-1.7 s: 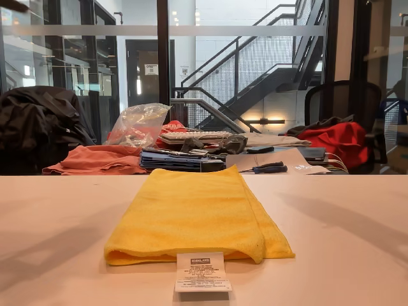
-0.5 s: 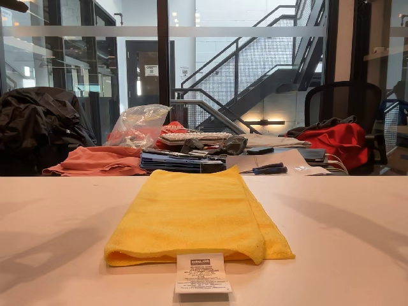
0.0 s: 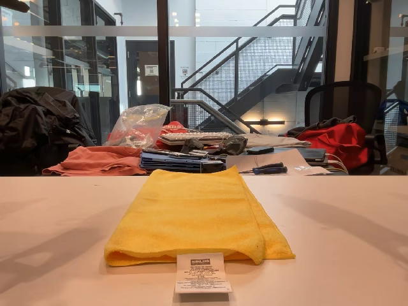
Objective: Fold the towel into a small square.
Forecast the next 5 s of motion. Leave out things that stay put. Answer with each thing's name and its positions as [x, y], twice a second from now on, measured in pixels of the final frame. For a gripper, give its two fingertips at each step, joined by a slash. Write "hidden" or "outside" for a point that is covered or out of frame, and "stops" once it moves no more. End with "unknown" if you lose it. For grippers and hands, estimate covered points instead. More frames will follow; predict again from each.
left gripper: [28, 9]/[32, 0] [28, 9]/[32, 0] [28, 9]/[32, 0] [28, 9]/[32, 0] [28, 9]/[32, 0] [28, 9]/[32, 0] [28, 9]/[32, 0] [28, 9]/[32, 0] [26, 8]/[31, 0] [69, 96]/[79, 89] [52, 64]/[65, 56]

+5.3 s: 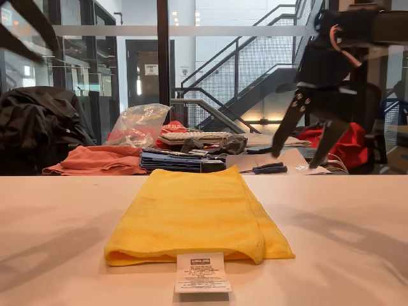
yellow towel: [194, 219] [194, 219] [194, 219] [194, 220] [189, 228] [198, 244] [186, 206] [174, 194] [166, 198] [168, 201] [170, 203]
left gripper: [43, 62]/[57, 54] [86, 184]/[104, 180] [94, 241]/[115, 239] [108, 254]/[128, 251] [98, 252]/[107, 251] [113, 169]/[124, 168] [128, 126]/[135, 122] [127, 125]/[132, 120] [118, 148]/[125, 141] [117, 153]/[142, 129] [92, 109]/[127, 75]
right gripper: [274, 157]/[311, 168] [310, 133]/[345, 147] [326, 124]/[360, 140] [323, 123]/[358, 139] [340, 75]/[368, 94] [359, 76]/[387, 96] [356, 85]/[386, 102] [357, 89]/[387, 104] [359, 89]/[387, 105] [356, 89]/[386, 106] [309, 112]/[339, 127]

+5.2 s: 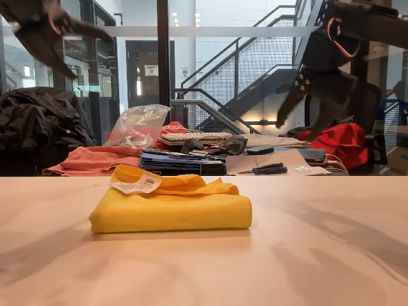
right gripper: [279, 128]/[309, 141] [228, 162]/[256, 177] [209, 180]/[232, 193] [211, 187]/[228, 195] [212, 157]/[234, 180] [236, 152]/[263, 176] [281, 95]/[309, 123] outside outside outside outside

